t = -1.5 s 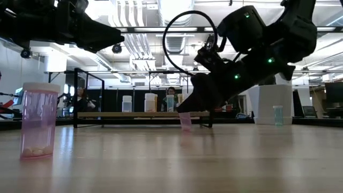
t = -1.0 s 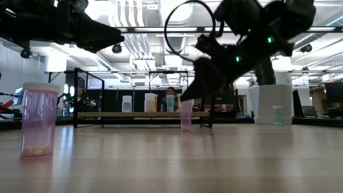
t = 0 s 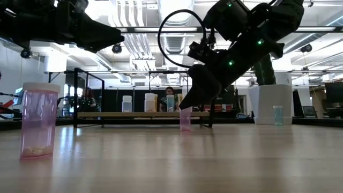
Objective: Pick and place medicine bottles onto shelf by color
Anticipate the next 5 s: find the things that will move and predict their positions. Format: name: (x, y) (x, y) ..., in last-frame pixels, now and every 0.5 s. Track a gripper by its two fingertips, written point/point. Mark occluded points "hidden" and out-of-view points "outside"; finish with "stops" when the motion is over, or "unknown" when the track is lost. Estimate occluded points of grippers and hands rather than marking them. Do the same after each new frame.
pink pill bottle with white cap: (185, 116) (179, 110) (173, 104) (168, 99) (168, 101) stops
robot's left gripper: (124, 38)/(120, 33) (124, 38)/(120, 33) (124, 38)/(120, 33) (124, 38)/(120, 33) (124, 38)/(120, 33) (122, 39)/(116, 34) (83, 35)/(82, 34) (13, 72)/(5, 70) outside outside outside
robot's right gripper: (181, 106)/(184, 105) (162, 71)/(166, 72) (162, 85)/(167, 85) (165, 92)/(170, 92) (164, 94)/(172, 94) (165, 78)/(172, 76) (180, 63)/(180, 63) (197, 35)/(197, 35) (196, 39)/(196, 39) stops

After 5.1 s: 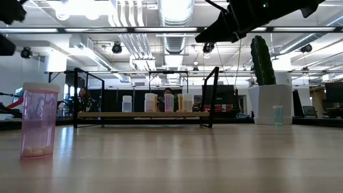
teal pill bottle with white cap: hidden hidden hidden hidden hidden hidden (97, 80) (126, 95) (126, 101) stops
robot's left gripper: outside outside outside outside outside outside (108, 71)/(106, 70) (128, 89)/(127, 89) (125, 96)/(124, 96) (125, 97)/(124, 96) (126, 83)/(125, 83)

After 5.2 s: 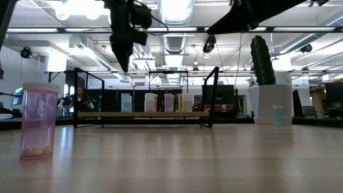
pink pill bottle with white cap: (39, 121) (39, 121) (39, 121) (39, 121) (39, 121) (39, 121) (39, 121) (38, 111) (76, 88) (104, 83) (108, 93)
robot's left gripper: (126, 72)/(124, 71) (98, 49)/(91, 44) outside (12, 95)/outside (68, 65)/(19, 53) (71, 80)/(13, 70) (68, 92)/(21, 89) (61, 90)/(38, 89) (88, 62)/(79, 61) (114, 80)/(114, 81) (112, 94)/(113, 94)
robot's right gripper: (207, 31)/(207, 31) (228, 37)/(228, 37) stops

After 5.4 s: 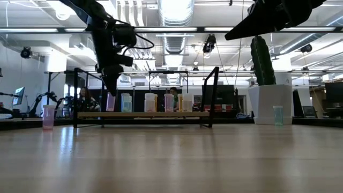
robot's left gripper: (113, 94)/(114, 95) (111, 95)/(113, 96) (110, 92)/(112, 93) (114, 62)/(115, 62) (119, 15)/(116, 10) (111, 9)/(111, 9) stops
robot's right gripper: (226, 37)/(226, 37) (226, 37)/(226, 37) (226, 37)/(226, 37) (240, 29)/(240, 29) (266, 65)/(266, 65) (273, 81)/(277, 81) (271, 96)/(284, 94) (271, 102)/(284, 100) (268, 108)/(281, 106) (266, 108)/(278, 106) (269, 107)/(275, 106)

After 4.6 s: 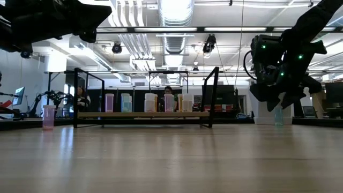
teal pill bottle with white cap: (278, 115) (273, 112) (272, 96) (196, 67) (143, 99) (130, 115) stops
robot's left gripper: (111, 9)/(111, 9) (111, 9)/(111, 9) (111, 9)/(111, 9) (110, 7)/(110, 7) (105, 6)/(105, 6) (104, 7)/(104, 7) (105, 8)/(105, 8) (117, 23)/(117, 23) (131, 65)/(130, 65) (131, 89)/(125, 89) (134, 105)/(128, 108)
robot's right gripper: (267, 108)/(278, 106) (266, 106)/(272, 105) (264, 90)/(268, 89) (198, 52)/(200, 55) (132, 81)/(136, 81) (126, 109)/(130, 107) (125, 106)/(133, 103) (159, 53)/(163, 54) (205, 37)/(205, 37) (213, 31)/(213, 31) (212, 30)/(212, 30)

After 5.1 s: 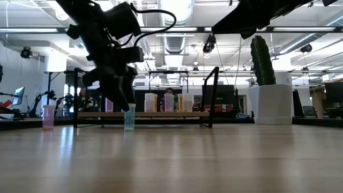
teal pill bottle with white cap: (130, 117) (128, 116) (130, 74) (120, 80) (117, 95) (116, 100) (116, 101) stops
robot's left gripper: (134, 106)/(127, 110) (133, 107)/(130, 109) (131, 62)/(131, 63) (118, 74)/(121, 75) (117, 90)/(120, 91) (116, 93)/(119, 95) (114, 98)/(117, 99) (115, 98)/(117, 99) (114, 94)/(119, 97) (110, 67)/(113, 67) (81, 47)/(75, 43)

